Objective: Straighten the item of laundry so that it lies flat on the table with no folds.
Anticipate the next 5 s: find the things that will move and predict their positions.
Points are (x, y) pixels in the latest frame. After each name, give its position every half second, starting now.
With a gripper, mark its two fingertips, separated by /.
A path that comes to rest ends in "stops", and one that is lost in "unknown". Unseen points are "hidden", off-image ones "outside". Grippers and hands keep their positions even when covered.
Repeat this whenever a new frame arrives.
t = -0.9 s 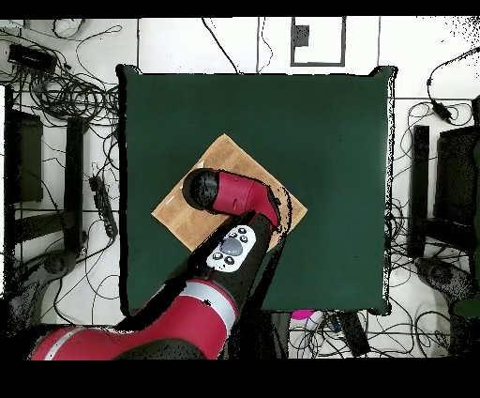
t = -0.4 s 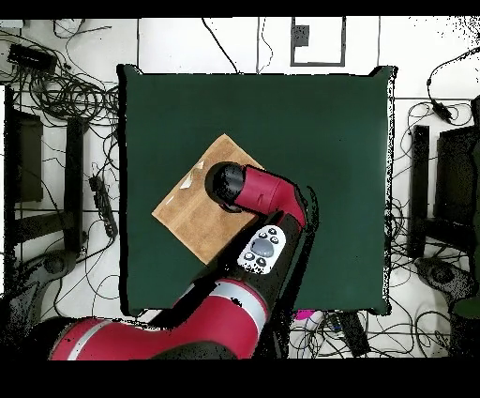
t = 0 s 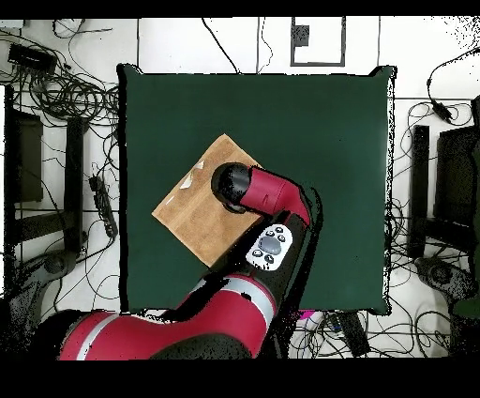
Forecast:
tan towel: (229, 212) (229, 212) (229, 212) (230, 211) (230, 210) (232, 206) (239, 193) (243, 182) (243, 180) (243, 180) (241, 177)
gripper: (259, 191)/(269, 201) (255, 193)/(266, 202) (256, 192)/(266, 201) (256, 189)/(267, 197) (256, 189)/(267, 197) (258, 186)/(269, 194) (262, 171)/(274, 178) (265, 152)/(277, 159) (259, 158)/(270, 166) (258, 157)/(270, 165) (257, 151)/(268, 159)

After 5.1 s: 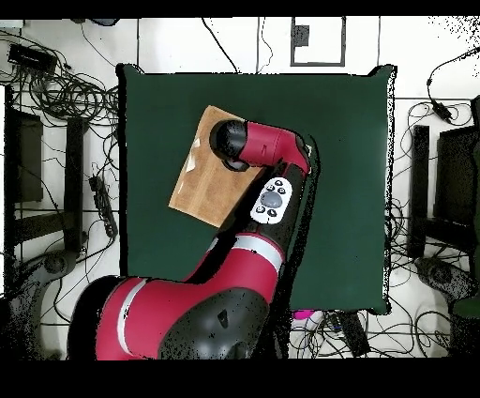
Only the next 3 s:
tan towel: (241, 176) (238, 171) (232, 160) (229, 159) (229, 160) (232, 158) (234, 158)
gripper: (257, 150)/(268, 158) (252, 142)/(263, 150) (241, 129)/(252, 137) (236, 131)/(247, 138) (239, 132)/(251, 139) (248, 127)/(260, 134) (251, 129)/(264, 136)

